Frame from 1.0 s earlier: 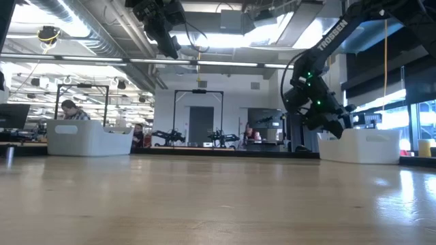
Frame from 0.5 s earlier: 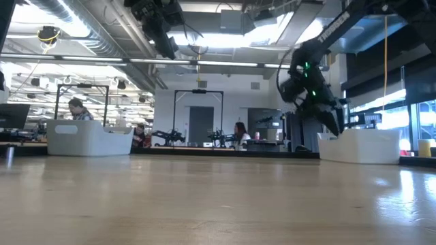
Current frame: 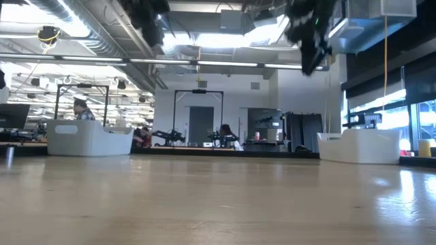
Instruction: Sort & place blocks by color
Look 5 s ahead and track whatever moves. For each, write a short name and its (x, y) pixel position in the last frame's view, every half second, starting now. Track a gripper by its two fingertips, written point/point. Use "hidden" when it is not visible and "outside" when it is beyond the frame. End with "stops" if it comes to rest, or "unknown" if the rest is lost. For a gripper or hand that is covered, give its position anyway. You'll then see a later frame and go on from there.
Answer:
robot's left gripper: (164, 43)/(160, 35) (138, 4)/outside outside outside outside outside (88, 7)/(88, 2) (112, 42)/(113, 40) (123, 69)/(124, 68) (123, 73)/(119, 71) (122, 71)/(118, 69)
robot's right gripper: (304, 79)/(308, 80) (303, 17)/(303, 23) (312, 19)/(312, 26) (322, 29)/(322, 36) (328, 36)/(328, 43) (331, 40)/(330, 47) (328, 52)/(327, 59) (327, 61)/(327, 64) (327, 68)/(326, 71) (329, 84)/(327, 86) (330, 86)/(328, 89)

